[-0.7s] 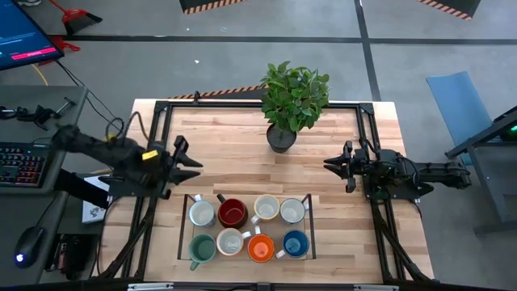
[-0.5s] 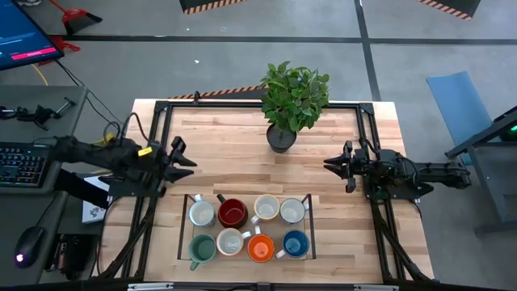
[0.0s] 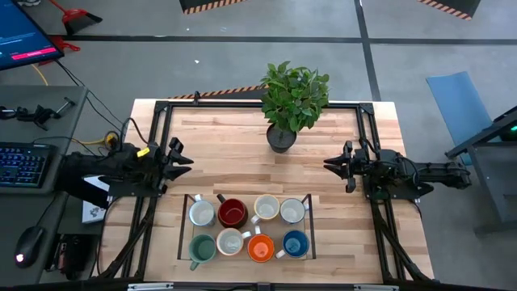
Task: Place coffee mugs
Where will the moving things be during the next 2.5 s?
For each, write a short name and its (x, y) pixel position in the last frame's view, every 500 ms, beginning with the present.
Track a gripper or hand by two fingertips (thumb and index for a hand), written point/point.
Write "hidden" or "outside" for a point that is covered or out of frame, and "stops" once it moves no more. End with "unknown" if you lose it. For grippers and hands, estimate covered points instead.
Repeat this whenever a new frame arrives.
human hand: outside outside (2, 242)/(19, 226) (6, 247)/(24, 226) (10, 252)/(27, 234) (10, 251)/(25, 234)
robot's left gripper: (193, 163)/(191, 169) (202, 169)/(200, 175) stops

